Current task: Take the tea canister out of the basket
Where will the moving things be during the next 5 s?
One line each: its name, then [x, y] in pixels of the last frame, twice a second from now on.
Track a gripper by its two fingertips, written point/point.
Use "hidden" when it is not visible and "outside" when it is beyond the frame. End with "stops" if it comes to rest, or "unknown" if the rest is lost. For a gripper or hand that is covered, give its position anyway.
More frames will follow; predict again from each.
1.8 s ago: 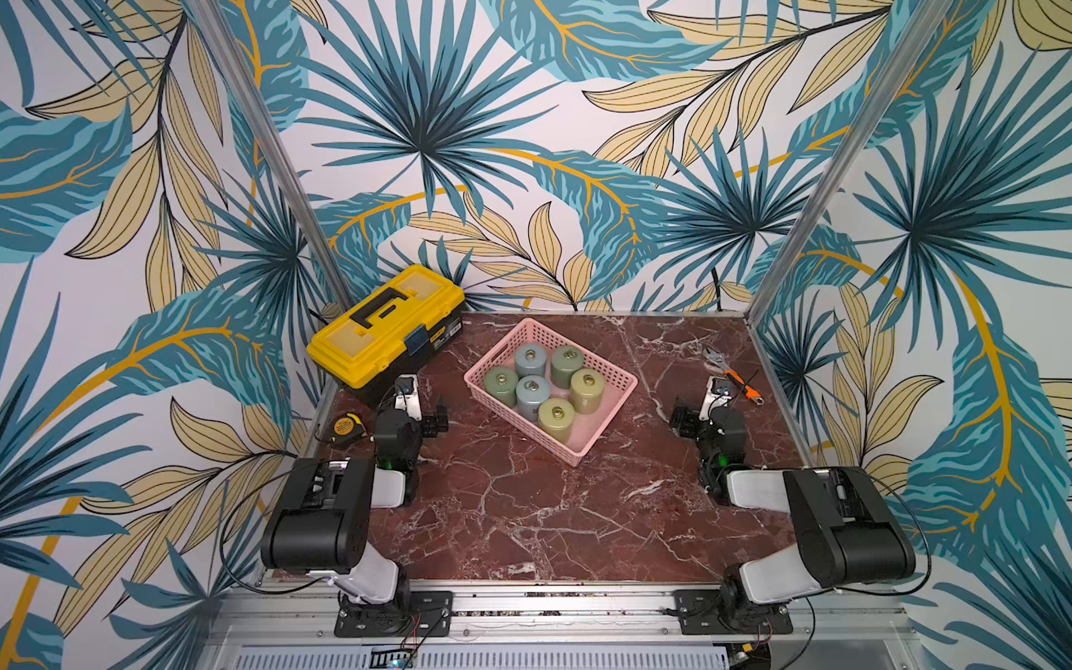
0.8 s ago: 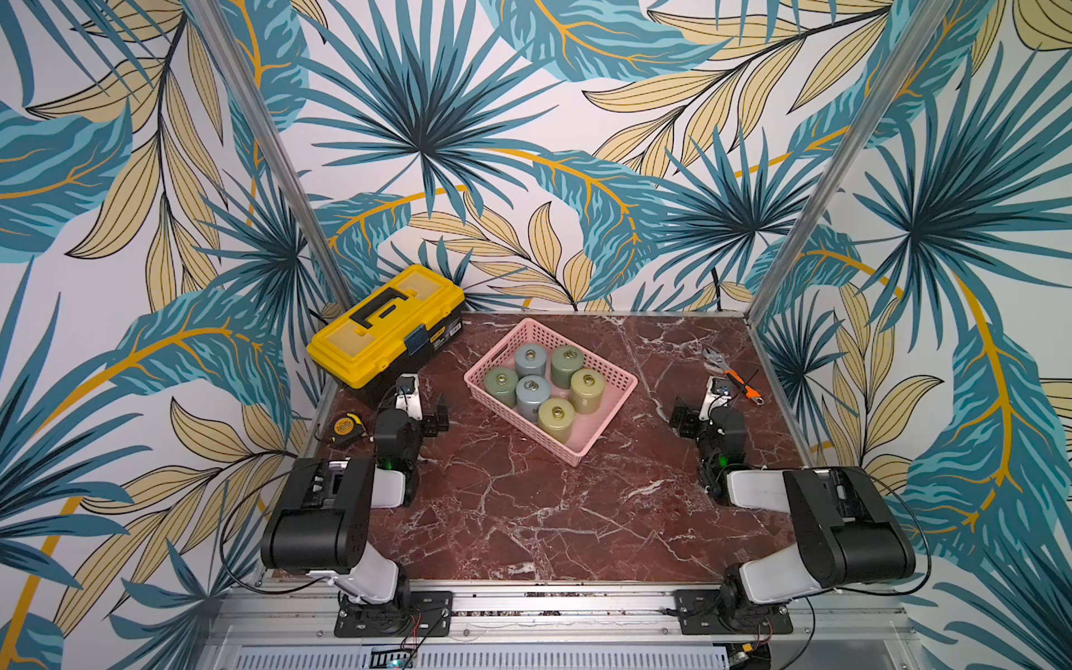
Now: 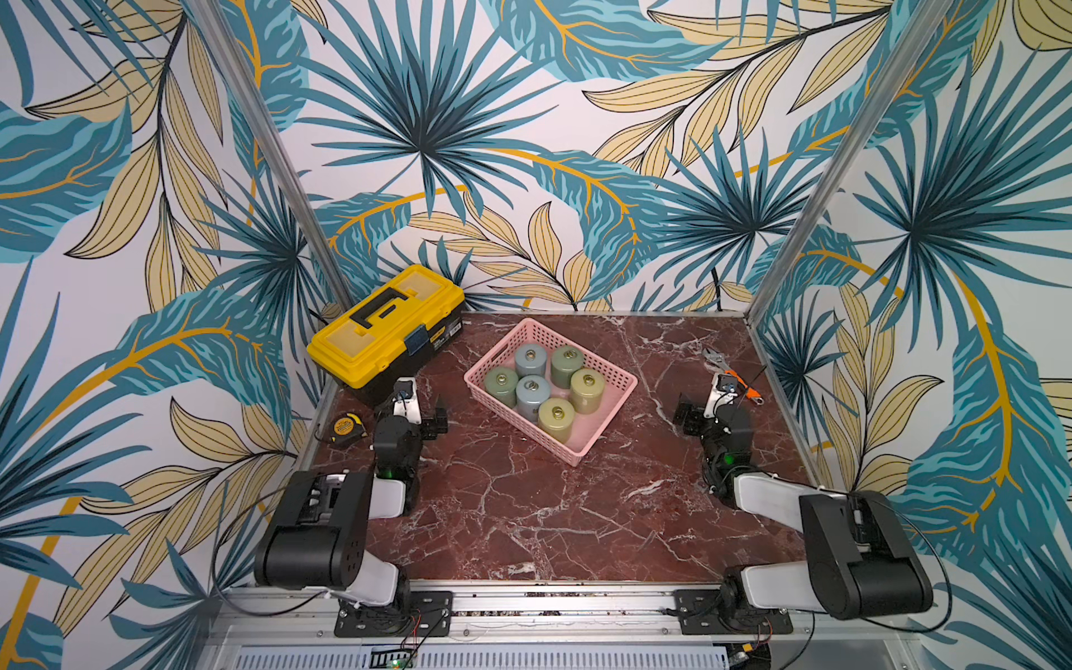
yellow tea canister: [556, 419] [556, 419] [556, 419] [556, 419] [559, 419] [562, 420] [565, 420] [584, 424] stops
green tea canister: [501, 387] [501, 387] [501, 387] [501, 387] [502, 390] [503, 393] [504, 396] [516, 414] stops
blue tea canister: [533, 397] [533, 397] [533, 397] [533, 397] [534, 398] [536, 400] [537, 402] [551, 413] stops
blue tea canister: [529, 360] [529, 360] [529, 360] [529, 360] [528, 362] [527, 364] [526, 366] [530, 381] stops
robot's left gripper: [396, 397]/[439, 396] [373, 404]/[418, 389] [414, 425]/[451, 414] [423, 423]/[459, 415] [421, 420]/[458, 414] [421, 420]/[458, 414] [423, 421]/[460, 416] [433, 421]/[469, 415] [458, 414]/[488, 410] [477, 411]/[498, 408] [487, 413]/[494, 413]
robot's right gripper: [682, 394]/[724, 401] [687, 373]/[727, 387] [638, 401]/[672, 415] [600, 414]/[633, 425] [590, 424]/[617, 432] [592, 428]/[605, 433] [603, 424]/[611, 427] [627, 419]/[633, 420] stops

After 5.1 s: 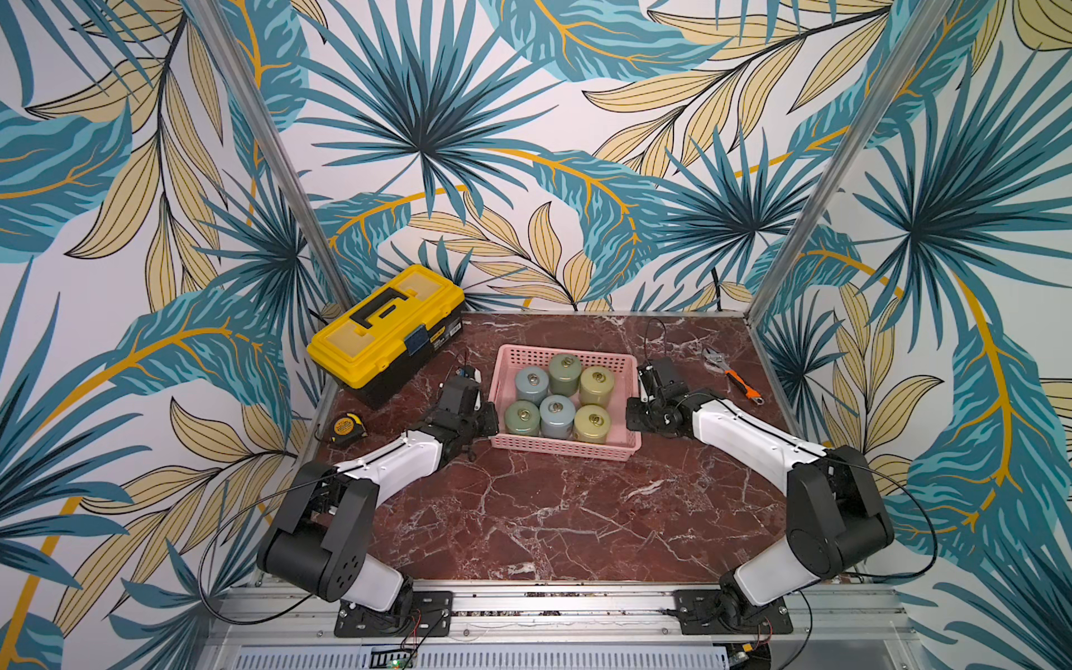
robot's left gripper: [489, 413]/[493, 412] [486, 422]/[490, 421] [486, 426]/[490, 425] [486, 427]/[495, 426] [463, 413]/[501, 405] [443, 416]/[486, 417] [447, 425]/[489, 432] stops
robot's right gripper: [631, 417]/[637, 418] [630, 420]/[636, 420] [631, 420]/[637, 420] [631, 420]/[640, 420] [621, 411]/[660, 410] [614, 422]/[652, 417] [592, 429]/[629, 416] [579, 431]/[615, 415] [575, 438]/[610, 421] stops

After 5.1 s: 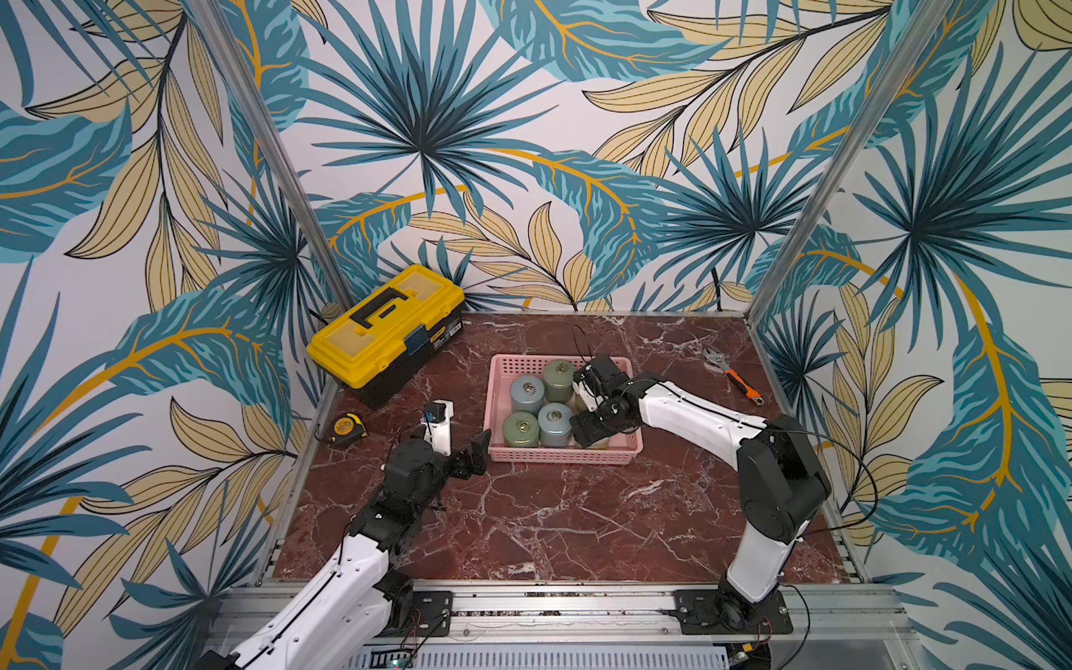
yellow tea canister: [593, 430] [598, 420] [604, 415] [608, 431] [592, 472] [584, 506] [576, 531] hidden hidden hidden hidden
robot's right gripper: [576, 437]/[606, 423] [581, 421]/[613, 407] [588, 414]/[621, 400] [591, 432]/[626, 417] [576, 476]/[609, 455] [565, 514]/[598, 488] [557, 545]/[590, 519] [549, 556]/[582, 530] stops

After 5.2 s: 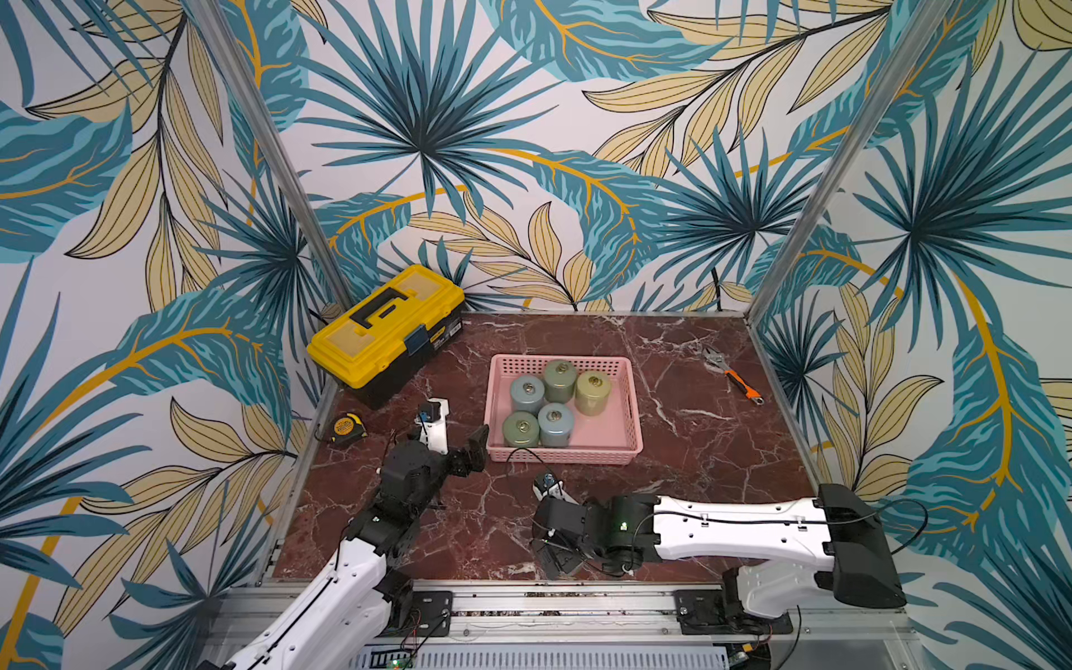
robot's left gripper: [444, 421]/[487, 428] [453, 416]/[494, 424] [469, 416]/[509, 424] [487, 415]/[527, 427] [497, 413]/[537, 429] [502, 419]/[541, 436] [504, 423]/[541, 440] [506, 425]/[538, 441] [505, 425]/[537, 441] [502, 417]/[534, 433] [499, 402]/[533, 418]
robot's right gripper: [538, 550]/[577, 520] [558, 494]/[599, 470] [594, 455]/[636, 437] [607, 445]/[649, 428] [615, 439]/[658, 424] stops

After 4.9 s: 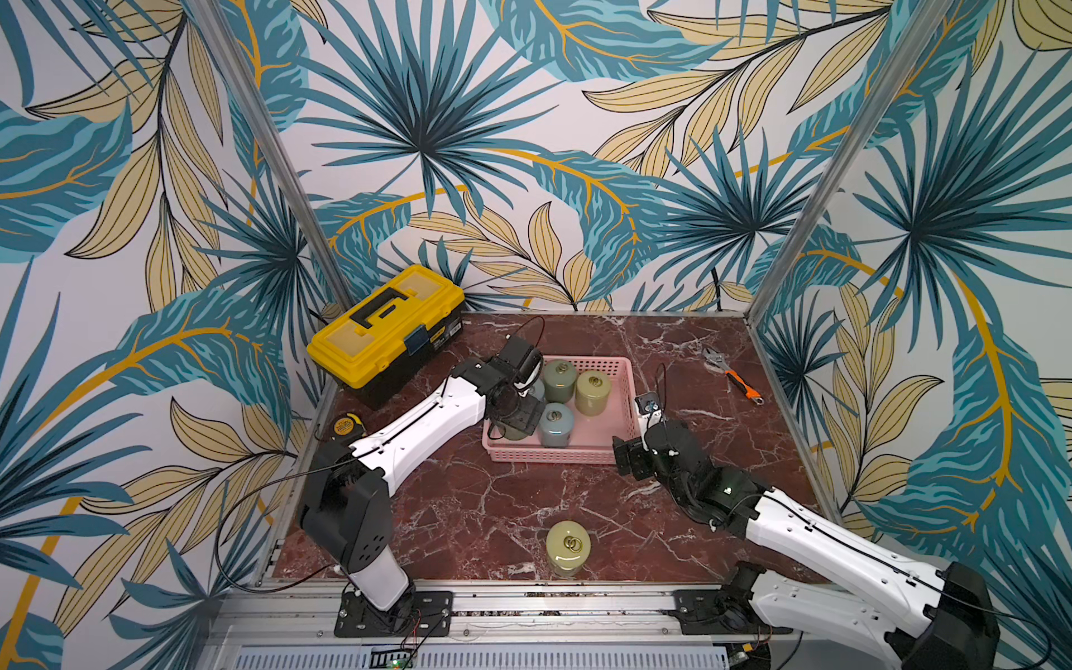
green tea canister: [518, 419] [513, 418] [506, 430] [498, 474] [499, 505] [501, 534] hidden hidden hidden hidden hidden
robot's left gripper: [500, 405]/[534, 421] [494, 402]/[530, 419] [489, 413]/[526, 429] [478, 455]/[518, 472] [483, 487]/[522, 507] [482, 517]/[519, 538] [485, 529]/[522, 549] [488, 531]/[525, 553] [490, 534]/[527, 555] [485, 533]/[530, 556] [490, 517]/[536, 539]

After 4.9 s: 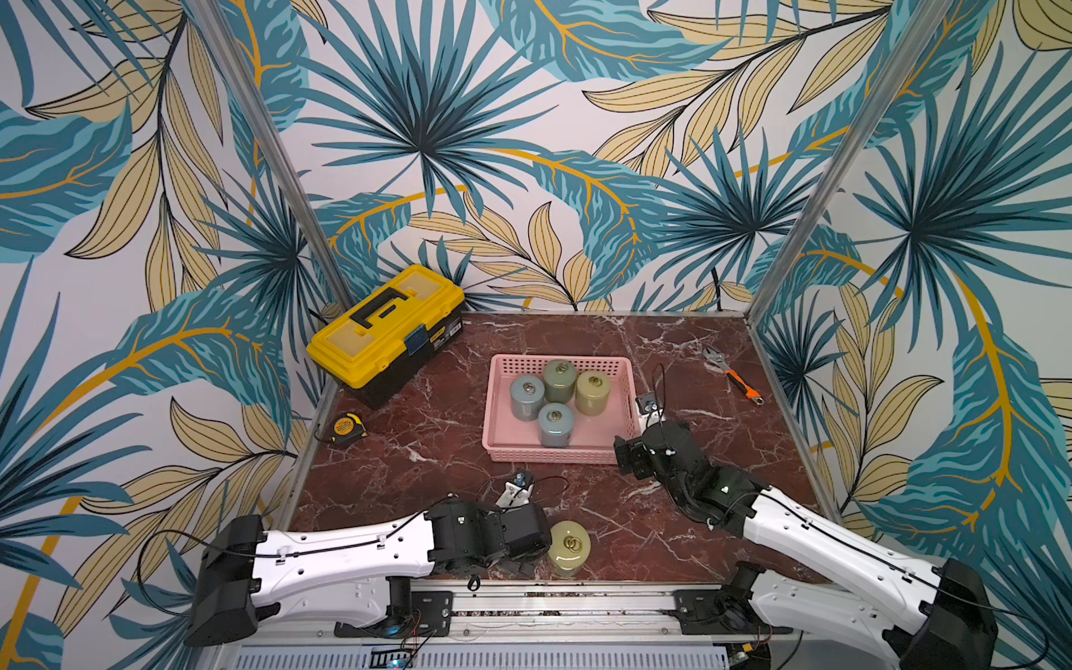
robot's left gripper: [489, 523]/[534, 545] [485, 483]/[532, 500] [471, 444]/[517, 455] [456, 428]/[498, 432] stops
robot's right gripper: [617, 439]/[661, 424] [601, 441]/[643, 424] [576, 442]/[616, 424] [560, 437]/[598, 419] [544, 429]/[581, 412] [536, 427]/[573, 410] [538, 428]/[574, 412] [540, 427]/[571, 413] [543, 428]/[574, 414] [549, 416]/[583, 401] [557, 414]/[591, 399]

